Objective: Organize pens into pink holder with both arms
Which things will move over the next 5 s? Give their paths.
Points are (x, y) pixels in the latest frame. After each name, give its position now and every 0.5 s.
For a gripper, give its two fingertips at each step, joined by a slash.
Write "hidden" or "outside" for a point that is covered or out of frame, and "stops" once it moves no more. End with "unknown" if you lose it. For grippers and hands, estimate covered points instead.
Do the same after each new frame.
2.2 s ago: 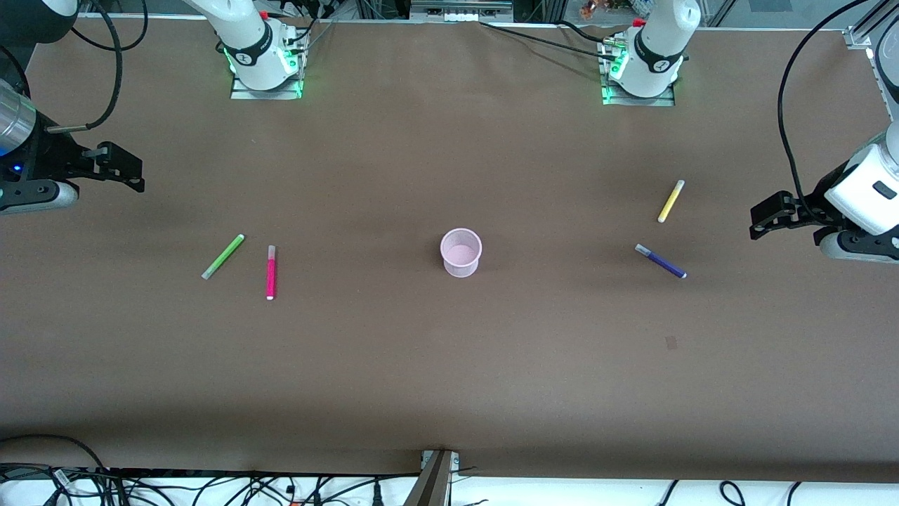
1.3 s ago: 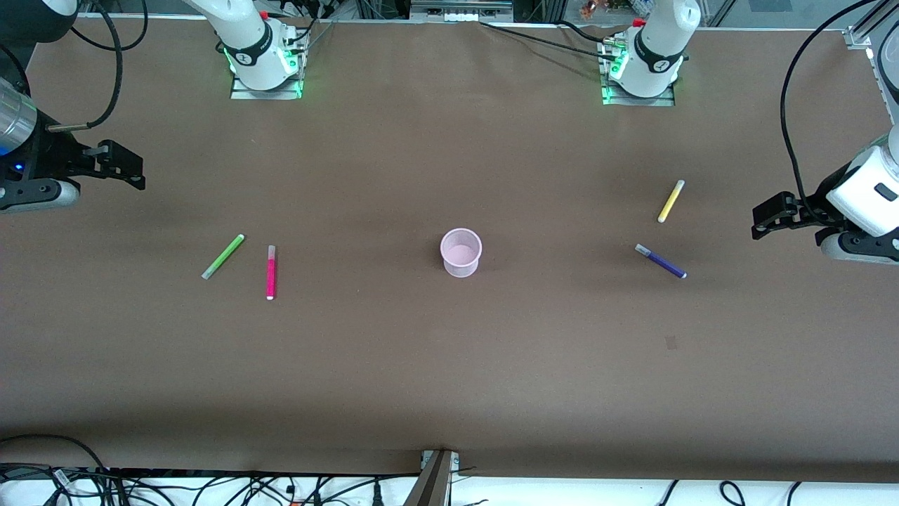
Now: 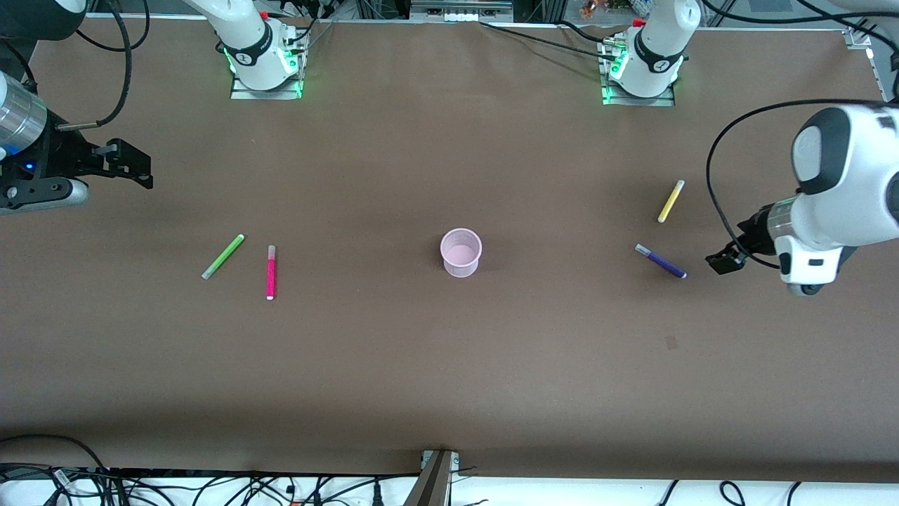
purple pen: (660, 261) (660, 261) (660, 261) (660, 261) (660, 261) (660, 261) (659, 264) (642, 268) (564, 267) (501, 261) (482, 259)
robot's left gripper: (708, 260)/(737, 229) (678, 278)/(700, 247) (665, 285)/(685, 256) (665, 280)/(681, 257) (668, 278)/(682, 259) (668, 279)/(679, 264) (668, 279)/(672, 274) (652, 285)/(657, 280) (578, 282)/(583, 277) (506, 275)/(511, 270) (491, 272)/(497, 267)
robot's right gripper: (90, 192)/(149, 184) (94, 192)/(152, 184) (93, 192)/(152, 184) (96, 192)/(154, 184) (101, 193)/(159, 184) (102, 197)/(160, 188) (104, 200)/(162, 191) (135, 219)/(189, 209) (173, 237)/(221, 226) (218, 268)/(259, 259) (244, 273)/(278, 265)

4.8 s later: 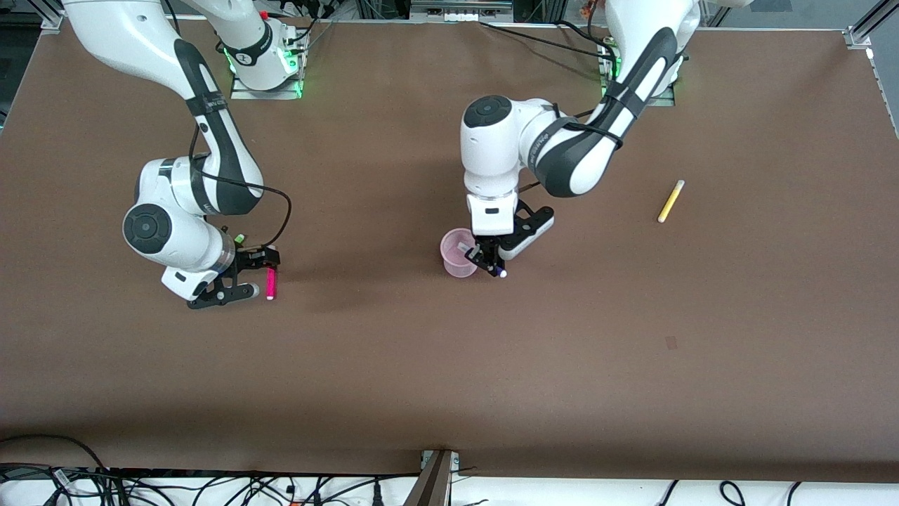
purple pen: (482, 260) (482, 259) (477, 257) (472, 256) (465, 255) stops
pink pen: (271, 273) (271, 273) (271, 273) (271, 273) (270, 275) (270, 280) (293, 275) (347, 254) (398, 237) (435, 242) (460, 248)
robot's left gripper: (491, 272)/(496, 268) (492, 271)/(498, 266) (484, 267)/(490, 262) (481, 269)/(487, 264) (473, 275)/(493, 259) (494, 297)/(526, 270) (568, 299)/(609, 274) (656, 267)/(709, 256) (722, 245)/(774, 246) (714, 235)/(766, 239) (716, 227)/(769, 235)
robot's right gripper: (234, 274)/(272, 266) (249, 275)/(280, 268) (256, 273)/(279, 269) (256, 274)/(277, 270) (262, 274)/(277, 272) (264, 274)/(271, 273) (276, 281)/(283, 278) (337, 254)/(344, 250) (403, 239)/(410, 234) (457, 246)/(463, 241) (465, 256)/(471, 252)

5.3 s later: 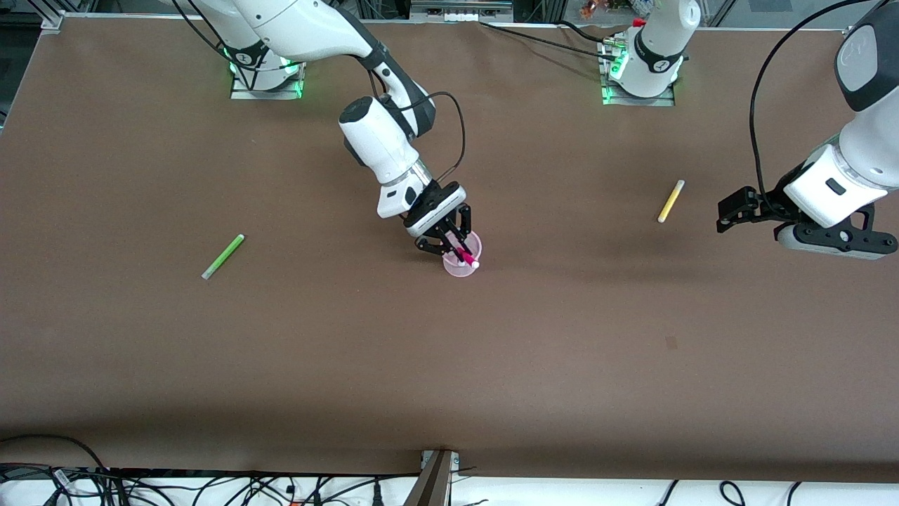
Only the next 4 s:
robot's left gripper: (720, 227)/(773, 235) (719, 227)/(772, 235) (719, 227)/(772, 235) (720, 227)/(773, 235) (721, 228)/(773, 235) (722, 228)/(775, 235) (729, 226)/(783, 233) (751, 208)/(810, 215) (754, 216)/(810, 221)
robot's right gripper: (462, 260)/(468, 255) (461, 261)/(467, 256) (460, 263)/(468, 256) (448, 268)/(477, 245) (429, 272)/(463, 246) (380, 262)/(419, 238) (288, 229)/(333, 208) (166, 177)/(215, 164) (93, 170)/(151, 160)

